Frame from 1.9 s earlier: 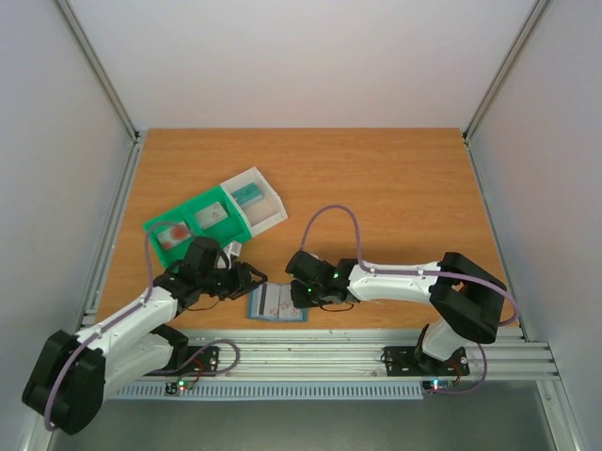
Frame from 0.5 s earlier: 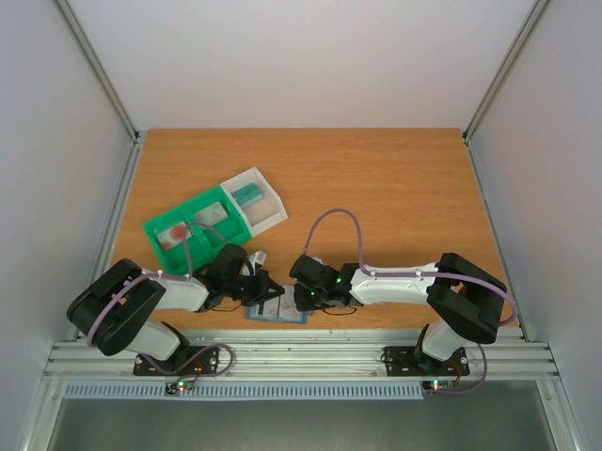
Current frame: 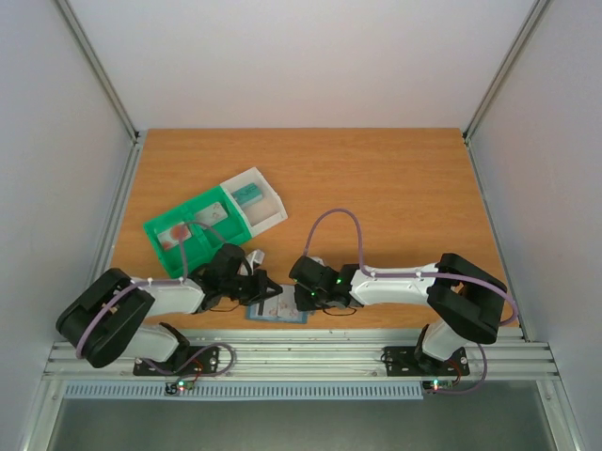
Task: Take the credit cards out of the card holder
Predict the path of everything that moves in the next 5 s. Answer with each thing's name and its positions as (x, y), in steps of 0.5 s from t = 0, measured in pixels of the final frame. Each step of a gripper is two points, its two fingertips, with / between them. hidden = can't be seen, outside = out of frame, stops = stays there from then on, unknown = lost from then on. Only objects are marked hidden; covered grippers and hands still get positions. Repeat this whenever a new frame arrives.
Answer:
white patterned credit card: (286, 303) (276, 301) (270, 294) (274, 278) (274, 273) (284, 288) (286, 314) (284, 322) (285, 308) (268, 273) (229, 236)
robot's left gripper: (284, 291)/(284, 291) (273, 288)/(273, 288) (265, 281)/(265, 281) (266, 270)/(266, 270) (264, 263)/(264, 263) (260, 275)/(264, 277) (264, 304)/(264, 311) (265, 315)/(265, 315) (266, 309)/(266, 309) (258, 275)/(258, 275) (225, 240)/(225, 240)
robot's right gripper: (301, 300)/(302, 299) (301, 300)/(303, 299) (297, 297)/(302, 294) (284, 297)/(298, 289) (280, 290)/(281, 289) (297, 305)/(297, 305) (305, 332)/(305, 332) (303, 336)/(303, 336) (303, 334)/(303, 318) (311, 320)/(322, 288) (318, 318)/(331, 288)

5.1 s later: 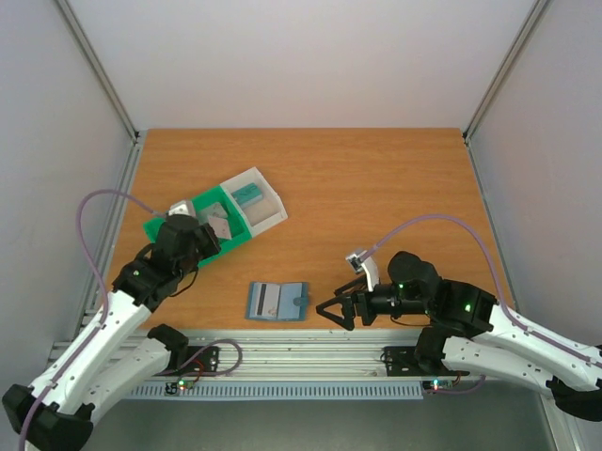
white patterned credit card: (217, 226) (216, 223) (214, 219) stops
robot's left gripper: (213, 231)/(213, 231) (202, 214)/(202, 214) (205, 208)/(205, 208) (208, 207)/(208, 207) (208, 207)/(208, 207) (208, 207)/(210, 206) (204, 205)/(220, 195) (221, 230)/(241, 223) (247, 268)/(260, 264) (250, 287)/(260, 284) (255, 297)/(261, 294)
robot's right gripper: (320, 319)/(332, 288) (321, 319)/(333, 288) (317, 318)/(331, 288) (315, 318)/(329, 289) (316, 318)/(330, 288) (315, 316)/(330, 287) (315, 315)/(331, 287) (311, 308)/(334, 285) (295, 306)/(312, 292) (280, 302)/(286, 297) (282, 303)/(287, 300)

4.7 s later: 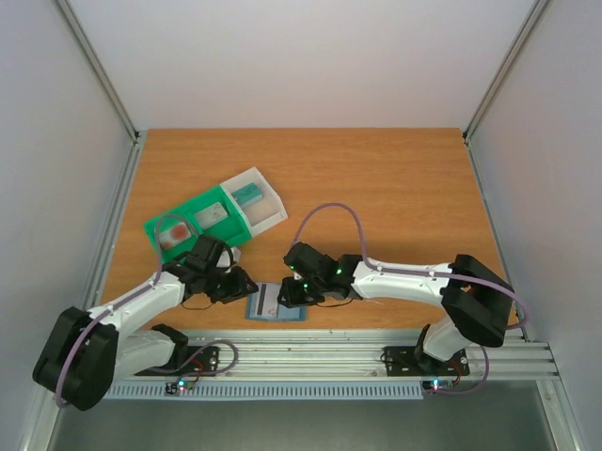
white credit card with black stripe: (268, 300) (271, 300) (274, 301) (275, 301) (275, 301) (278, 300) (279, 300) (278, 300) (282, 298) (288, 293) (297, 278)
robot's left gripper: (252, 292)/(260, 289) (258, 298)/(262, 296) (259, 294)/(264, 291) (261, 298)/(264, 296) (262, 298)/(263, 298) (262, 298)/(263, 298) (262, 298)/(263, 297) (261, 298)/(262, 297) stops
robot's right gripper: (279, 303)/(285, 300) (289, 299)/(294, 297) (285, 298)/(290, 296) (283, 300)/(287, 298) (284, 301)/(286, 300) (287, 300)/(289, 300) (284, 301)/(287, 299) (285, 300)/(285, 299) (288, 297)/(288, 297) (295, 293)/(295, 293) (299, 278)/(299, 278)

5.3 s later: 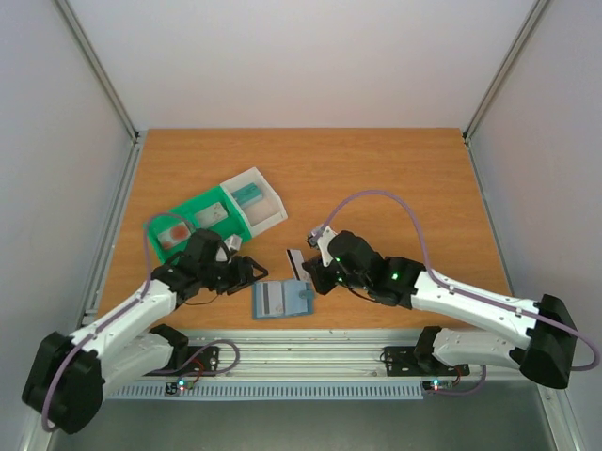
white credit card with black stripe: (299, 266) (293, 260) (278, 265) (278, 263) (278, 260) (277, 258) (275, 259) (268, 251) (243, 228) (217, 217) (210, 215)
robot's left gripper: (257, 280)/(269, 274) (265, 268)/(269, 258) (265, 265)/(266, 253) (265, 265)/(266, 259) (266, 264)/(266, 264) (267, 267)/(267, 267) (263, 268)/(263, 268) (258, 258)/(258, 258) (237, 235)/(237, 235) (214, 218)/(214, 218) (208, 213)/(208, 213)
robot's right gripper: (304, 266)/(304, 266) (297, 263)/(297, 263) (282, 271)/(282, 271) (279, 269)/(279, 269) (279, 269)/(279, 266) (294, 283)/(307, 251) (308, 290)/(332, 256) (313, 305)/(338, 274) (320, 306)/(344, 275) stops

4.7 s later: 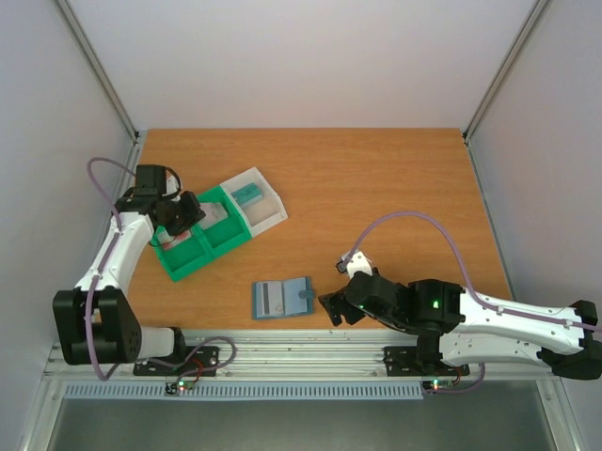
robot's left gripper: (206, 214)/(206, 214) (208, 210)/(208, 210) (209, 211)/(209, 211) (208, 209)/(208, 209) (206, 210)/(208, 208) (202, 207)/(210, 200) (199, 217)/(212, 208) (212, 250)/(224, 243) (234, 276)/(243, 270) (247, 286)/(255, 281) (252, 287)/(258, 281)
robot's right gripper: (323, 306)/(348, 275) (323, 306)/(347, 275) (321, 303)/(347, 272) (322, 302)/(347, 271) (323, 301)/(349, 271) (329, 296)/(359, 269) (327, 296)/(357, 270) (307, 301)/(328, 280) (293, 301)/(302, 292) (284, 300)/(290, 294) (284, 299)/(289, 296)

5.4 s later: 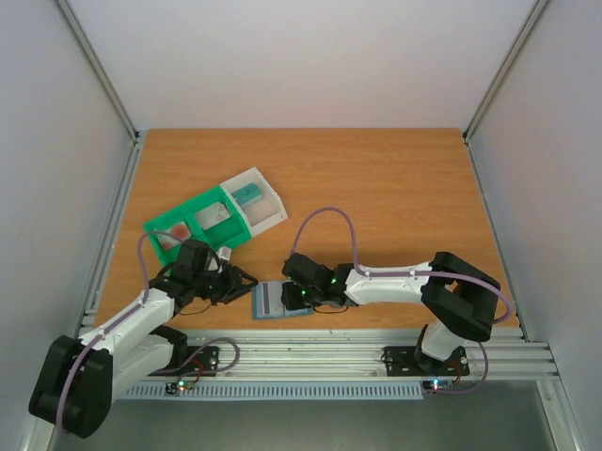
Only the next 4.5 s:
robot's left gripper: (253, 288)/(259, 283) (254, 290)/(260, 285) (256, 288)/(262, 281) (258, 285)/(264, 279) (263, 287)/(268, 281) (269, 289)/(273, 284) (279, 294)/(284, 289) (284, 295)/(291, 290) (287, 291)/(294, 285) (290, 290)/(297, 284)
robot's right gripper: (283, 301)/(287, 299) (282, 302)/(283, 301) (281, 303)/(281, 303) (281, 303)/(281, 303) (281, 302)/(281, 302) (281, 302)/(281, 302) (283, 303)/(286, 302) (290, 301)/(294, 299) (303, 293)/(308, 290) (310, 290)/(315, 288)

